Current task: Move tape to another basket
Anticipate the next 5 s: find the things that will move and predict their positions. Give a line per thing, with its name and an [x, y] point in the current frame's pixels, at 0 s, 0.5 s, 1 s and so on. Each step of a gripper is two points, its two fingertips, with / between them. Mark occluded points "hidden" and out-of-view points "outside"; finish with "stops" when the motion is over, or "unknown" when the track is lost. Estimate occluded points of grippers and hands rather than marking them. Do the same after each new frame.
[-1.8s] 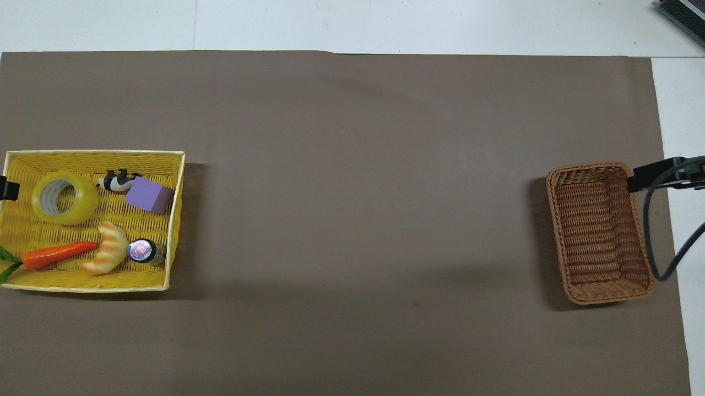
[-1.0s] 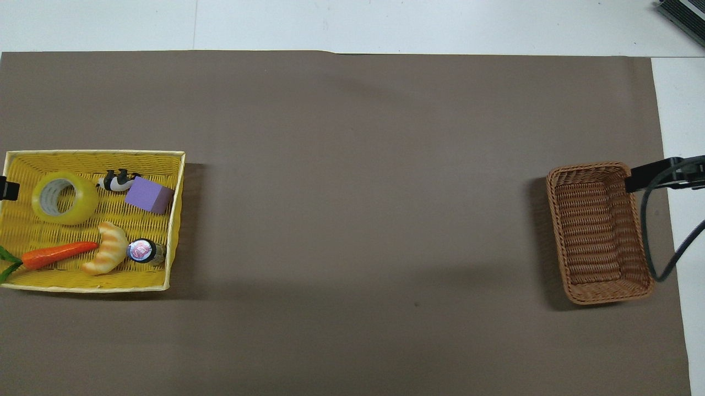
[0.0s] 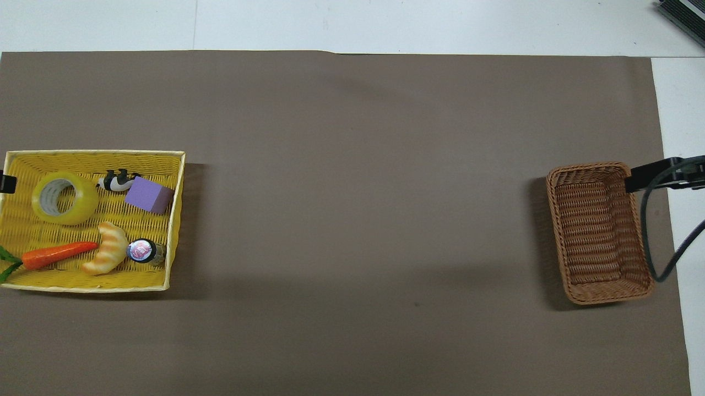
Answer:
yellow tape roll: [65, 198] [65, 198] [65, 198] [65, 198] [65, 198] [65, 198] [64, 201] [62, 204] [75, 205] [164, 212] [256, 229]
robot's left gripper: [7, 184]/outside outside [5, 197]/outside [30, 200]/outside [47, 195]/[2, 190] [56, 199]/[21, 195] [51, 205]/[35, 203] [34, 193]/[24, 192] [45, 200]/[35, 198] [143, 208]/[133, 207] [238, 225]/[228, 225]
robot's right gripper: [696, 180]/[634, 183] [696, 178]/[633, 182] [695, 178]/[633, 181] [697, 178]/[634, 181] [698, 178]/[635, 181] [700, 179]/[637, 181] [702, 179]/[639, 181] [699, 179]/[636, 181] [697, 180]/[635, 183] [627, 187]/[577, 192] [530, 188]/[493, 187]

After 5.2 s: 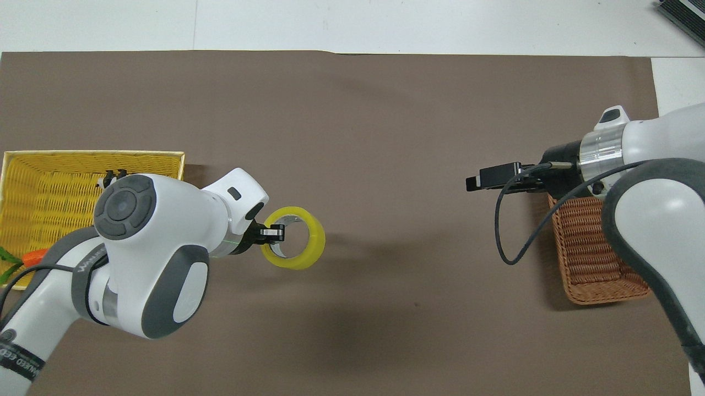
yellow tape roll: [293, 238] [344, 234] [367, 215] [376, 202] [380, 196] [388, 195] [400, 196] [410, 184] [430, 167] [471, 166] [526, 184]
robot's left gripper: [274, 236]/[264, 236] [326, 236]/[317, 238] [351, 221]/[341, 224] [359, 206]/[350, 210] [364, 201]/[354, 205] [365, 190]/[340, 203] [322, 194]/[279, 208] [235, 202]/[187, 203] [115, 185]/[64, 177] [8, 185]/outside [1, 179]/outside
robot's right gripper: [503, 187]/[468, 184] [440, 181]/[410, 177] [417, 189]/[393, 182] [406, 198]/[381, 192] [392, 197]/[381, 195] [389, 196]/[386, 196] [388, 196]/[388, 196] [394, 181]/[394, 181] [412, 164]/[412, 164] [451, 163]/[451, 163] [504, 181]/[504, 181]

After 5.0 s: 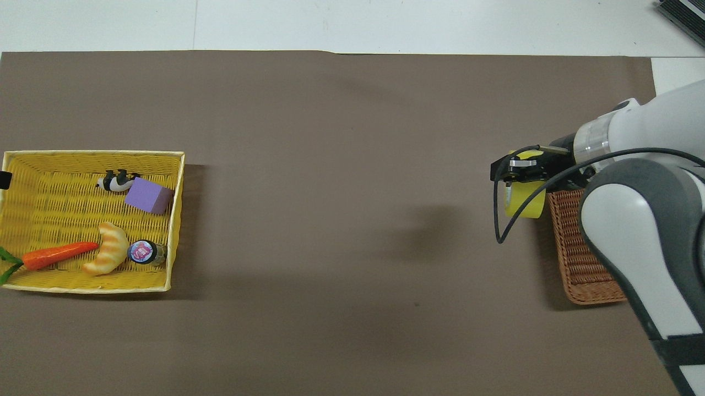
yellow tape roll: [525, 184] [580, 205] [604, 227] [613, 243] [605, 244] [588, 241] stops
robot's left gripper: [1, 179]/outside [2, 179]/outside [3, 180]/outside [12, 180]/outside [19, 182]/outside stops
robot's right gripper: [504, 181]/[504, 181] [561, 199]/[561, 199] [591, 224]/[591, 224] [599, 240]/[599, 240] [619, 240]/[587, 234] [647, 224]/[600, 218] [665, 182]/[613, 179] [678, 165]/[620, 164] [703, 180]/[638, 179] [697, 178]/[632, 179] [692, 180]/[627, 181]

